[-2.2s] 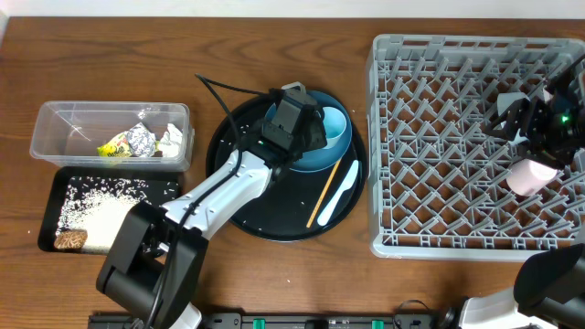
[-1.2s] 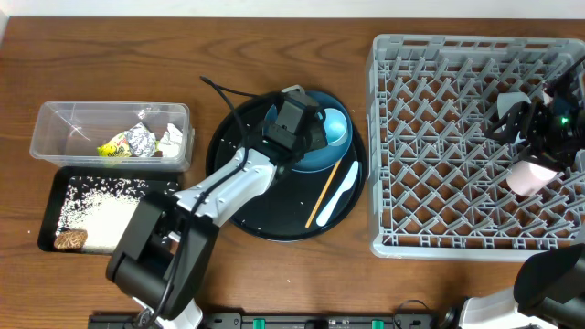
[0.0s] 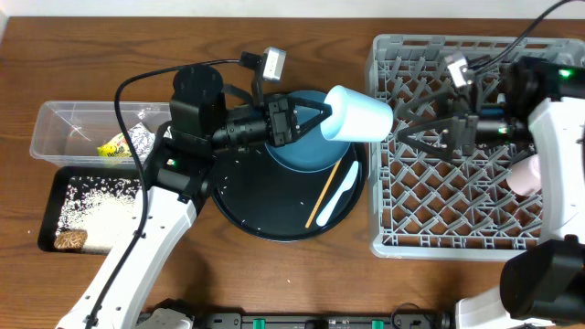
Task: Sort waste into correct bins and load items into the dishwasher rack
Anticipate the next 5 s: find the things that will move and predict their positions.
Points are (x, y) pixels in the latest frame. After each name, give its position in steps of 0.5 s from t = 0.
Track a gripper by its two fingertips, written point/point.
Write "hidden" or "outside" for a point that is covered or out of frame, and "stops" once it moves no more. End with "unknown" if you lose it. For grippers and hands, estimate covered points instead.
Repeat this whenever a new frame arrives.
light blue cup: (356, 115) (357, 118) (350, 113) (346, 112) (346, 114) (346, 114) (345, 114) (365, 122) (399, 136) (426, 150) (427, 168)
left gripper: (330, 109)/(331, 112) (332, 111)/(333, 114) (325, 107)/(325, 110) (320, 105)/(321, 109) (321, 107)/(322, 111) (321, 107)/(322, 111) (321, 107)/(322, 111) (300, 117)/(301, 121) (265, 134)/(266, 138) (233, 150)/(233, 155) (215, 162)/(215, 167)
right gripper: (396, 111)/(397, 135) (368, 98)/(362, 150) (370, 98)/(366, 146) (370, 97)/(369, 143) (366, 96)/(364, 143) (364, 97)/(358, 144) (365, 99)/(357, 142) (381, 110)/(373, 143) (406, 125)/(398, 148) (425, 140)/(418, 155) (420, 158)/(413, 174)

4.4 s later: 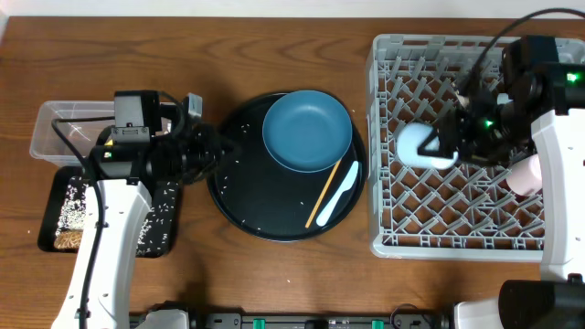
light blue cup: (426, 146) (428, 164) (424, 180) (422, 187) (418, 188) (414, 187) (411, 188) (409, 189) (412, 187) (413, 188) (410, 182)
left gripper: (238, 147)/(238, 152) (214, 162)/(214, 167) (216, 162)/(216, 167) stops
right gripper: (426, 137)/(419, 152) (422, 154)/(415, 170) (416, 169)/(410, 185) (414, 176)/(407, 192) (409, 179)/(403, 196) (406, 179)/(399, 197) (405, 179)/(396, 198) (403, 179)/(393, 199) (406, 177)/(397, 196) (406, 177)/(397, 196) (405, 171)/(394, 191)

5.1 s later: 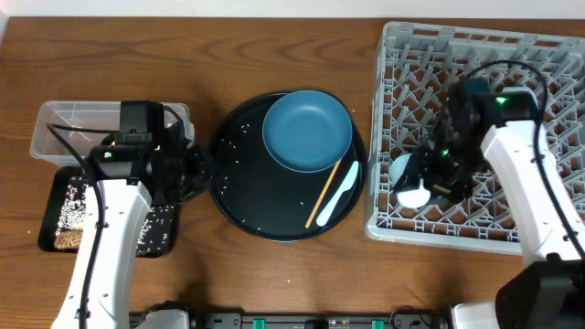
light blue cup: (409, 180) (393, 168) (376, 157) (362, 147) stops
left gripper: (216, 166)/(216, 172) (246, 146)/(246, 151) (276, 126)/(276, 130) (307, 111)/(307, 115) (325, 108)/(325, 112) (327, 109)/(327, 113) (331, 115)/(330, 119) (335, 123)/(334, 127) (339, 130)/(337, 134) (339, 133)/(337, 140) (339, 135)/(336, 144)
right gripper: (405, 169)/(394, 189) (397, 158)/(382, 180) (389, 146)/(370, 172) (383, 138)/(361, 165) stops

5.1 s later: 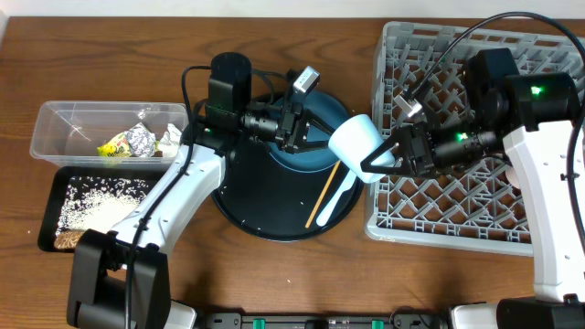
light blue cup: (361, 148) (359, 150) (357, 153) (355, 156) (363, 157) (393, 166) (418, 173) (423, 176) (420, 177) (416, 177) (412, 179)
left gripper: (339, 135)/(336, 144) (336, 137)/(332, 152) (334, 141)/(329, 158) (330, 142)/(325, 159) (319, 134)/(318, 140) (303, 132)/(303, 137) (291, 131)/(291, 135) stops
right gripper: (383, 138)/(361, 166) (383, 138)/(361, 166) (382, 139)/(361, 166) (382, 140)/(361, 165) (387, 141)/(367, 166) (405, 150)/(389, 172) (420, 159)/(408, 178) (422, 163)/(412, 182) (419, 163)/(408, 181) (416, 164)/(405, 182) (412, 165)/(401, 183)

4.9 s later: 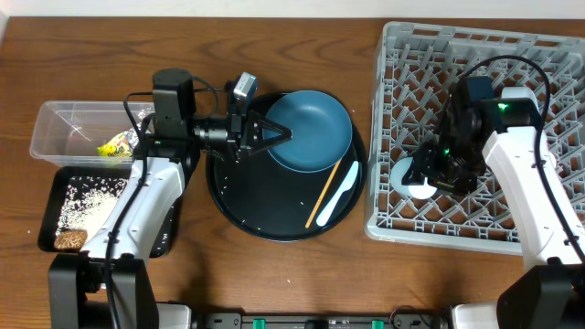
light blue cup: (413, 178) (408, 180) (403, 183) (400, 185) (401, 186) (401, 186) (401, 186) hidden hidden hidden hidden
left gripper: (291, 132)/(291, 136) (291, 132)/(291, 136) (291, 132)/(291, 136) (288, 133)/(288, 138) (274, 141)/(273, 147) (261, 147)/(261, 158) (250, 151)/(251, 170) (242, 156)/(244, 180) stops
right gripper: (413, 165)/(402, 184) (409, 164)/(399, 183) (405, 162)/(395, 182) (409, 159)/(400, 178) (441, 149)/(437, 162) (435, 153)/(434, 165) (405, 167)/(403, 180) (374, 157)/(369, 195) (363, 183)/(364, 218) (365, 190)/(367, 225) (367, 195)/(371, 229)

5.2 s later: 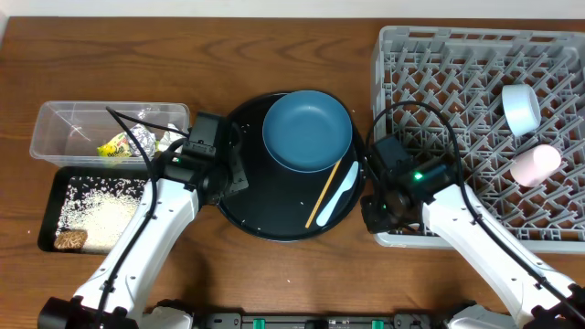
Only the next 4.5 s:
dark blue plate: (307, 131) (307, 131) (307, 131) (307, 131) (307, 131) (308, 132) (312, 137) (303, 140) (303, 151) (315, 160)
left gripper: (241, 160)/(243, 185) (241, 160)/(243, 186) (245, 143)/(249, 167) (259, 136)/(263, 156) (266, 138)/(270, 155) (271, 140)/(274, 153) (272, 143)/(275, 152) (257, 157)/(259, 164) (255, 166)/(257, 174) (266, 173)/(268, 180)
right gripper: (367, 197)/(373, 230) (365, 196)/(368, 226) (359, 166)/(364, 196) (378, 159)/(382, 191) (380, 157)/(385, 189) (380, 155)/(384, 187) (378, 150)/(382, 182) (376, 122)/(379, 155) (356, 128)/(359, 156) (344, 133)/(350, 157)

